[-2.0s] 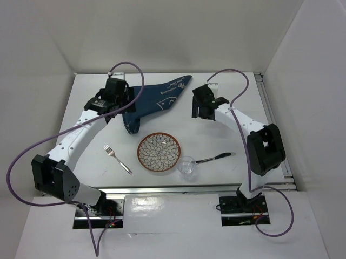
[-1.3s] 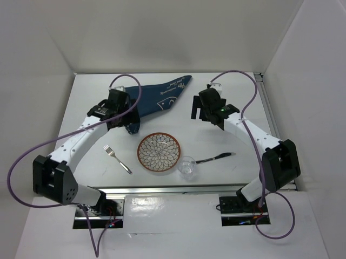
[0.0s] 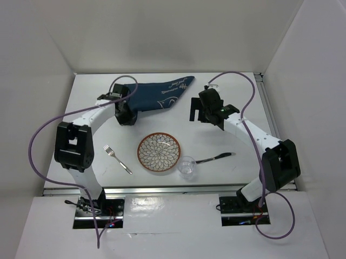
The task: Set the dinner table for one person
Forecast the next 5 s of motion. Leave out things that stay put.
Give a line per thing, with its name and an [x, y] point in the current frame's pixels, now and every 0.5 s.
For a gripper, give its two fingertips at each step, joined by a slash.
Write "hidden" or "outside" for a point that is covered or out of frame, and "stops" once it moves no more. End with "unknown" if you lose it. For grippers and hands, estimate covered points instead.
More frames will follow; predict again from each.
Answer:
blue cloth placemat: [155, 97] [160, 96] [152, 93] [151, 91] [154, 86] [173, 82] [178, 102] [174, 110] [174, 109] [169, 99] [163, 84]
robot's left gripper: [132, 124]/[132, 124] [146, 84]/[146, 84] [156, 70]/[156, 70] [158, 69]/[158, 69] [151, 66]/[151, 66] [149, 63]/[149, 63] [145, 97]/[145, 97] [140, 100]/[140, 100] [140, 100]/[140, 100] [139, 93]/[139, 93] [117, 59]/[117, 59]
robot's right gripper: [192, 117]/[210, 118] [176, 117]/[190, 120] [150, 130]/[165, 128] [140, 114]/[155, 116] [170, 111]/[170, 111] [209, 57]/[209, 57] [207, 115]/[224, 120] [206, 132]/[214, 141] [203, 128]/[207, 136] [207, 115]/[207, 115] [235, 49]/[235, 49]

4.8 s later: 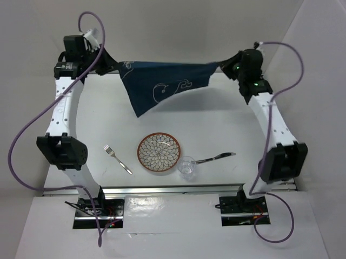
blue cloth placemat: [161, 83] [167, 86] [170, 83] [172, 83] [175, 99] [176, 105] [174, 108] [169, 113] [166, 116] stops
robot's left gripper: [122, 66]/[122, 66] [109, 50]/[109, 50] [119, 52]/[119, 52] [120, 65]/[120, 65] [113, 125]/[125, 116] [134, 98]/[134, 98] [138, 122]/[138, 122] [132, 134]/[132, 134] [128, 137]/[128, 137] [120, 134]/[125, 132] [121, 137]/[136, 133]
robot's right gripper: [221, 64]/[221, 64] [237, 50]/[237, 50] [223, 49]/[223, 49] [219, 58]/[219, 58] [212, 115]/[224, 125] [211, 101]/[211, 101] [206, 118]/[206, 118] [202, 125]/[202, 125] [201, 131]/[201, 131] [197, 119]/[205, 123] [188, 132]/[205, 135]

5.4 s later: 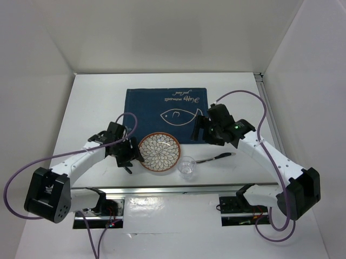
patterned plate with brown rim: [159, 152] [161, 152] [163, 137] [167, 114] stops
clear drinking glass: [187, 166] [187, 166] [188, 167] [188, 167] [188, 167] [188, 167] [188, 167] [188, 167] [184, 153] [187, 109] [195, 90]
robot's left gripper: [132, 165]/[143, 160] [144, 159]/[145, 159] [140, 150]/[140, 150] [150, 115]/[150, 115] [156, 113]/[156, 113] [155, 119]/[155, 119] [151, 121]/[158, 116] [137, 106]/[147, 102] [123, 127]/[133, 123] [120, 132]/[130, 128] [119, 136]/[129, 132]
robot's right gripper: [191, 138]/[209, 142] [191, 137]/[209, 141] [191, 136]/[209, 139] [192, 132]/[210, 135] [199, 127]/[217, 131] [201, 127]/[218, 131] [196, 131]/[213, 133] [187, 165]/[203, 165] [194, 163]/[194, 163] [192, 98]/[192, 98] [206, 90]/[206, 91]

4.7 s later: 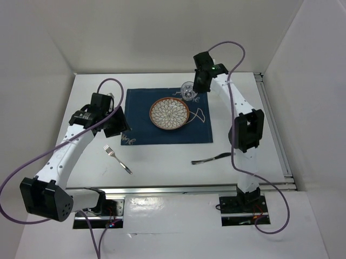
clear drinking glass: [189, 91] [198, 89] [196, 90] stops
silver fork: [117, 159] [117, 159] [117, 159] [117, 159] [117, 159] [116, 161] [116, 161] [116, 161] [126, 137] [136, 118] [142, 120]
robot's left gripper: [120, 133]/[130, 129] [119, 139]/[129, 135] [119, 141]/[131, 136] [121, 148]/[131, 143] [119, 159]/[126, 153] [119, 159]/[127, 153] [114, 162]/[123, 154] [117, 165]/[120, 163] [112, 144]/[112, 144] [139, 116]/[139, 116] [142, 122]/[142, 122]
robot's right gripper: [197, 92]/[198, 92] [207, 91]/[207, 91] [202, 93]/[204, 94] [195, 82]/[209, 88] [208, 72]/[226, 78] [208, 90]/[226, 95] [208, 94]/[225, 99] [206, 98]/[224, 102] [208, 100]/[226, 104] [209, 120]/[227, 125] [210, 138]/[226, 147]

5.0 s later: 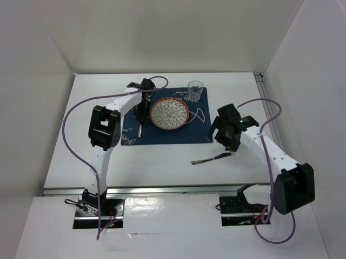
silver table knife: [214, 158] [214, 158] [214, 158] [212, 155] [214, 152] [215, 149] [216, 142] [217, 135] [212, 124] [201, 117] [197, 118]
robot's left gripper: [142, 123]/[142, 123] [139, 122]/[145, 122] [131, 103]/[146, 102] [125, 102]/[141, 100] [126, 106]/[142, 104] [126, 109]/[142, 108] [126, 111]/[142, 109] [126, 112]/[141, 111] stops
robot's right gripper: [209, 140]/[226, 149] [206, 155]/[217, 165] [204, 156]/[210, 163] [208, 159]/[208, 159] [209, 134]/[210, 134] [205, 151]/[218, 158] [206, 153]/[211, 156] [211, 152]/[214, 153] [211, 126]/[214, 127] [199, 124]/[202, 124] [197, 125]/[199, 124]

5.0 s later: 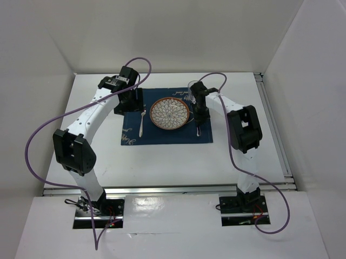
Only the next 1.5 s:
robot's right gripper: [197, 125]/[199, 124] [197, 125]/[200, 124] [194, 110]/[212, 110] [226, 109]/[246, 116]

